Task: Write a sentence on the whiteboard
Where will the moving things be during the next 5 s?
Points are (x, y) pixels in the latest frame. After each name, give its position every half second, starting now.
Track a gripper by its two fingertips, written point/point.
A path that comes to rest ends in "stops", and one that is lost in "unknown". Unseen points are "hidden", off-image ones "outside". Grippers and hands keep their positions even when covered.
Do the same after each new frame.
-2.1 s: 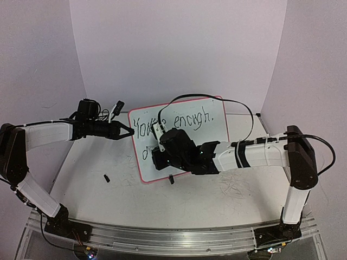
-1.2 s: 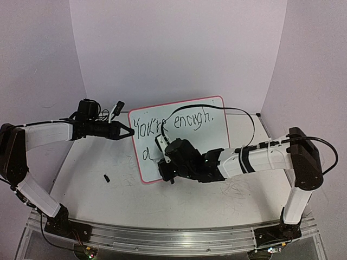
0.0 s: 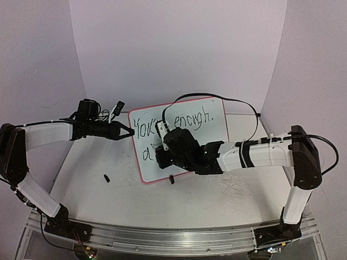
white marker pen: (157, 150) (158, 162) (164, 156) (165, 155) (163, 155) (160, 155) (161, 155) (162, 155) (162, 154) (165, 157) (167, 159)
right gripper: (156, 151)/(158, 148) (157, 162)/(159, 160) (163, 157)/(165, 154) (164, 155)/(166, 152) (161, 156)/(164, 153) (159, 156)/(162, 153) (159, 156)/(162, 153) (160, 155)/(163, 152) (161, 155)/(164, 152) (164, 158)/(167, 155) (165, 160)/(168, 157)

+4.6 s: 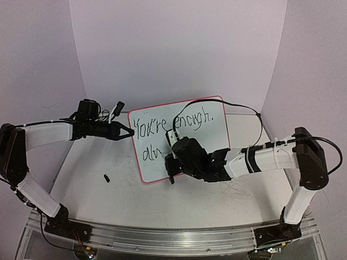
white marker pen: (166, 158) (167, 159) (168, 158) (172, 153) (175, 154) (174, 155) (173, 157) (173, 157) (175, 153) (174, 149) (173, 150)
right gripper: (165, 159)/(168, 156) (165, 160)/(168, 157) (166, 159)/(169, 156) (170, 154)/(173, 151) (173, 154)/(176, 151) (172, 155)/(175, 152) (171, 157)/(174, 154) (171, 157)/(174, 154) (173, 153)/(176, 150) (173, 149)/(176, 147) (171, 150)/(174, 148)

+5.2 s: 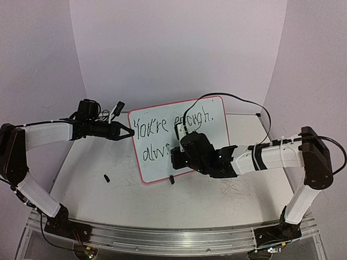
white marker pen: (172, 151) (173, 156) (174, 157) (175, 150) (176, 157) (178, 154) (179, 149) (179, 155) (180, 156) (181, 157) (181, 159)
right gripper: (171, 151)/(173, 148) (172, 156)/(175, 154) (173, 157)/(175, 155) (173, 150)/(176, 148) (174, 157)/(177, 154) (177, 154)/(179, 152) (177, 149)/(180, 147) (178, 155)/(180, 153) (178, 156)/(181, 153) (179, 157)/(182, 155) (180, 159)/(182, 156)

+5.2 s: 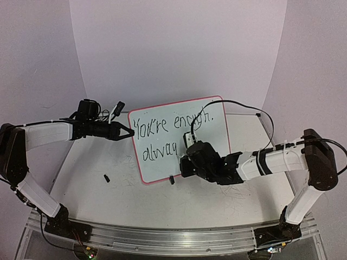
white marker pen: (182, 159) (183, 159) (187, 151) (186, 147) (184, 149) (184, 155) (184, 157) (188, 152) (192, 150) (204, 146) (213, 146)
left gripper: (133, 131)/(133, 134) (133, 131)/(133, 134) (133, 131)/(133, 134) (133, 131)/(133, 134) (133, 131)/(133, 134) (133, 131)/(133, 134) (133, 131)/(133, 134) (133, 131)/(133, 134) (134, 131)/(134, 134) (128, 123)/(129, 126) (116, 130)/(112, 135)
right gripper: (180, 159)/(183, 157) (181, 159)/(184, 157) (185, 151)/(188, 148) (184, 147)/(187, 144) (183, 149)/(185, 147) (183, 155)/(185, 152) (182, 157)/(185, 154) (186, 152)/(189, 150) (190, 150)/(193, 148) (202, 146)/(205, 144) (211, 147)/(214, 144)

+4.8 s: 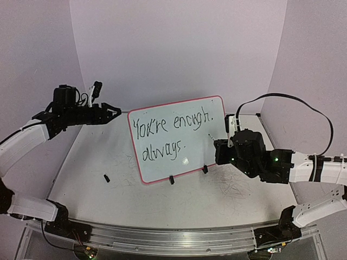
white marker pen: (216, 142) (209, 152) (211, 153) (213, 149) (213, 146) (187, 150) (168, 149) (164, 150) stops
black marker cap: (107, 178) (107, 178) (107, 178) (107, 178) hidden (125, 138) (138, 149) (143, 154) (145, 154) stops
left gripper: (120, 110)/(121, 113) (109, 160)/(99, 168) (111, 173)/(103, 178) (110, 171)/(106, 174) (102, 153)/(100, 156) (119, 143)/(117, 147) (138, 150)/(136, 154) (143, 155)/(141, 158) (145, 155)/(143, 159) stops
right gripper: (214, 143)/(216, 140) (207, 153)/(210, 150) (210, 154)/(212, 151) (212, 151)/(214, 148) (211, 148)/(213, 145) (186, 152)/(186, 149) (168, 151)/(167, 148) (164, 152)/(164, 148) stops

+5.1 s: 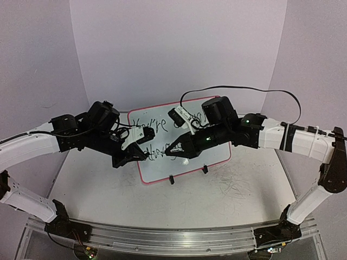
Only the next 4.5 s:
white marker pen: (165, 152) (164, 150) (163, 151) (162, 154) (161, 157) (160, 163) (159, 168) (214, 151) (253, 159) (241, 181)
black marker cap: (146, 155) (146, 155) (146, 156) (146, 157) (148, 162) hidden hidden (205, 149) (248, 154) (239, 170)
left gripper: (146, 156)/(144, 160) (146, 156)/(144, 160) (146, 157)/(144, 160) (146, 158)/(144, 162) (148, 162)/(146, 166) (152, 168)/(150, 172) (155, 173)/(154, 179) (155, 145)/(153, 148) (128, 109)/(128, 112) (113, 86)/(114, 89)
right gripper: (165, 154)/(165, 151) (164, 152)/(164, 149) (163, 153)/(163, 149) (163, 156)/(162, 153) (159, 159)/(159, 156) (158, 165)/(157, 162) (156, 171)/(156, 168) (212, 152)/(212, 149) (249, 159)/(252, 154) (243, 175)/(246, 169)

